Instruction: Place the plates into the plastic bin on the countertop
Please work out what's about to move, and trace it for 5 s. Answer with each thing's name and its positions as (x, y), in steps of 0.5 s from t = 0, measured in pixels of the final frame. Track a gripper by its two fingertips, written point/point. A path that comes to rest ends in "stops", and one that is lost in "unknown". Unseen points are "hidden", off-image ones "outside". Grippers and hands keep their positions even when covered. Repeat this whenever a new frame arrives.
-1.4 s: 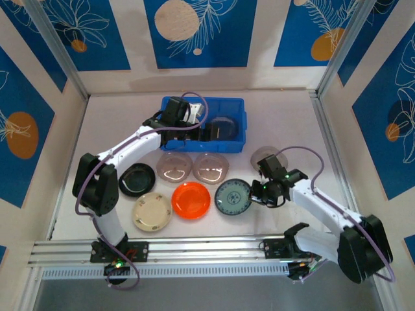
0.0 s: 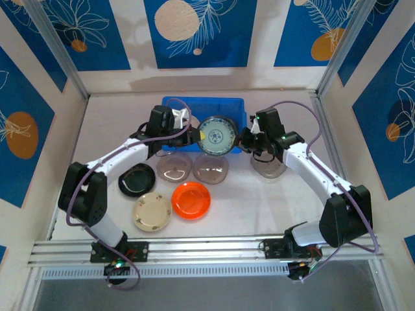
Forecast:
blue patterned plate: (217, 136) (215, 130) (213, 124) (207, 114) (194, 112) (187, 117) (185, 123) (184, 125) stops
robot's left gripper: (202, 137)/(202, 137) (201, 134)/(201, 134) (196, 131)/(198, 130) (171, 123)/(183, 114) (159, 121)/(175, 114) (161, 126)/(176, 119) (162, 127)/(177, 120) (162, 128)/(177, 121) (163, 128)/(178, 122) (166, 126)/(183, 121) (172, 131)/(189, 127)
robot's right gripper: (235, 143)/(235, 143) (231, 129)/(235, 131) (229, 126)/(229, 126) (225, 111)/(226, 111) (208, 109)/(209, 109) (199, 118)/(200, 118) (197, 121)/(198, 121) (195, 118)/(201, 120) (195, 118)/(202, 121) (197, 113)/(204, 116) (209, 115)/(217, 116)

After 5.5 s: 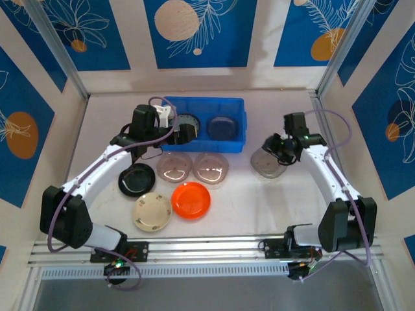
grey transparent plate: (269, 162) (269, 162) (269, 162) (269, 162) (269, 162) (268, 160) (274, 148) (262, 126) (236, 127) (224, 126) (220, 122)
robot's left gripper: (179, 134)/(196, 132) (182, 131)/(199, 130) (185, 128)/(202, 127) (190, 129)/(206, 127) (191, 129)/(207, 126) (192, 130)/(208, 127) (194, 125)/(210, 123) (195, 124)/(210, 123) (198, 125)/(210, 124) (203, 126)/(205, 126) (204, 123)/(204, 123)
robot's right gripper: (266, 148)/(274, 153) (284, 168)/(290, 176) (284, 174)/(289, 181) (281, 173)/(285, 179) (278, 171)/(281, 175) (279, 171)/(279, 171) (292, 157)/(292, 158) (274, 136)/(275, 136) (249, 132)/(249, 132) (237, 130)/(237, 130) (233, 126)/(239, 129)

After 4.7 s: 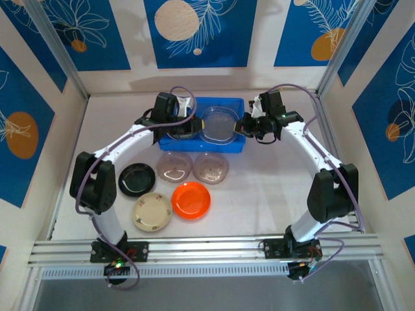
grey transparent plate: (219, 125) (220, 120) (221, 115) (222, 116) (223, 122) (223, 127) stops
robot's left gripper: (203, 126)/(204, 126) (205, 117)/(205, 117) (208, 113)/(208, 113) (206, 116)/(206, 115) (207, 127)/(208, 127) (205, 125)/(213, 124) (196, 121)/(210, 119) (184, 110)/(205, 109) (178, 137)/(198, 137) (182, 144)/(200, 142) (185, 147)/(202, 144)
robot's right gripper: (236, 130)/(236, 130) (240, 121)/(249, 126) (259, 119)/(267, 125) (259, 119)/(267, 125) (257, 121)/(264, 128) (254, 123)/(261, 129) (254, 129)/(261, 135) (247, 142)/(256, 147) (243, 155)/(251, 159) (238, 168)/(242, 171) (230, 173)/(234, 176)

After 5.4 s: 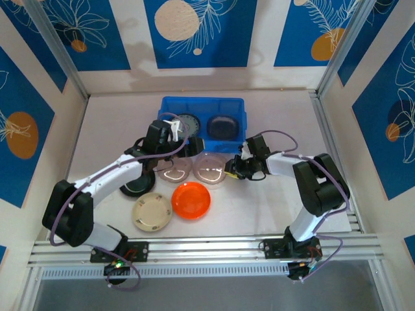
pink transparent plate: (211, 168) (211, 168) (213, 167) (214, 164) (215, 159) (216, 153) (220, 138) (226, 117) (223, 112) (221, 114) (222, 118)
robot's left gripper: (185, 147)/(203, 145) (186, 148)/(203, 146) (186, 148)/(202, 146) (189, 153)/(202, 152) (194, 154)/(201, 154) (200, 152)/(200, 152) (202, 133)/(203, 133) (214, 109)/(215, 108) (203, 108)/(204, 108) (206, 113)/(206, 113) (209, 115)/(209, 115)
robot's right gripper: (225, 171)/(229, 173) (224, 173)/(227, 174) (226, 174)/(227, 174) (232, 170)/(232, 170) (232, 164)/(232, 164) (233, 160)/(233, 160) (248, 141)/(256, 146) (268, 135)/(275, 143) (266, 137)/(274, 144) (265, 137)/(272, 145) (261, 139)/(268, 146)

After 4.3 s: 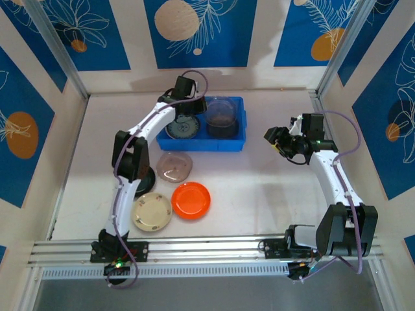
pink transparent plate: (221, 112) (222, 116) (222, 121) (223, 125) stops
orange plate: (191, 200) (191, 200) (191, 200) (191, 200) (191, 200) (191, 200) (191, 200) (191, 200) (192, 199) (195, 196) (201, 186)
robot's left gripper: (205, 109)/(205, 109) (207, 116)/(207, 116) (208, 118)/(212, 117) (204, 112)/(214, 111) (192, 122)/(203, 122) (187, 163)/(197, 166) (182, 172)/(192, 174) (180, 177)/(190, 178) (181, 177)/(191, 178) (181, 173)/(191, 174) (186, 167)/(194, 167)
robot's right gripper: (265, 137)/(272, 145) (262, 138)/(269, 146) (260, 139)/(267, 146) (251, 143)/(259, 148) (221, 167)/(228, 168) (214, 179)/(222, 179) (209, 181)/(216, 181) (207, 192)/(212, 192) (207, 195)/(209, 195) (215, 192)/(215, 192) (222, 175)/(223, 175)

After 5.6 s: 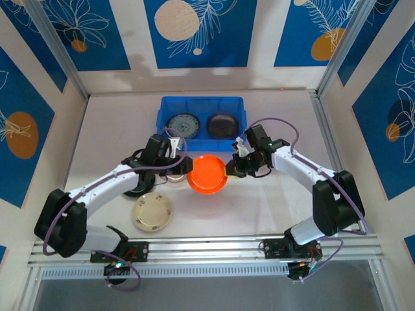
orange plate: (207, 174) (205, 167) (201, 160) (196, 124) (192, 114) (187, 121) (184, 125) stops
robot's left gripper: (183, 165)/(192, 165) (189, 162)/(189, 162) (184, 160)/(187, 159) (161, 154)/(177, 147) (157, 152)/(173, 146) (157, 154)/(173, 148) (157, 156)/(173, 149) (157, 156)/(173, 149) (156, 157)/(172, 152) (155, 150)/(169, 150) (151, 160)/(165, 157)
robot's right gripper: (226, 174)/(226, 174) (223, 168)/(224, 168) (219, 159)/(220, 159) (216, 115)/(216, 115) (205, 117)/(205, 117) (201, 125)/(201, 125) (196, 122)/(201, 124) (199, 114)/(204, 116) (198, 130)/(205, 131) (204, 141)/(210, 141) (200, 153)/(206, 153)

